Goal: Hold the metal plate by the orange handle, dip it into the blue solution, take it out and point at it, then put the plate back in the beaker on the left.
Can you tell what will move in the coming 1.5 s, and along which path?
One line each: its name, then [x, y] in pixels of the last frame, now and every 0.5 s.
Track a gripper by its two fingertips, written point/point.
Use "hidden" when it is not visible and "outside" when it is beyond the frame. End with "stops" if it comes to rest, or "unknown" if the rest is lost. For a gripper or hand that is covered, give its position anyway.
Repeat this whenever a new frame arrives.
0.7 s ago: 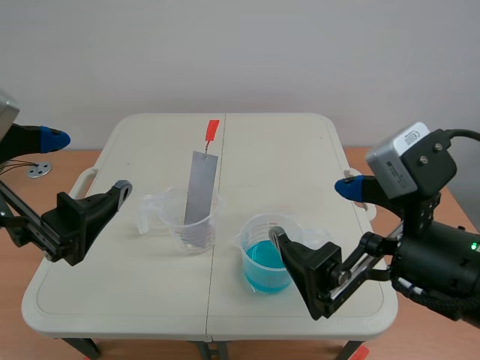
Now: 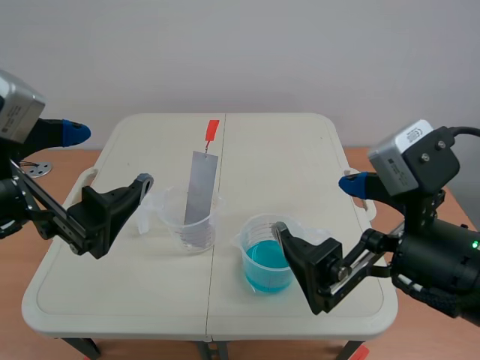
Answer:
robot's left gripper: [86, 137]/[143, 176] [86, 146]/[144, 185] [87, 168]/[144, 208] [87, 168]/[144, 208]

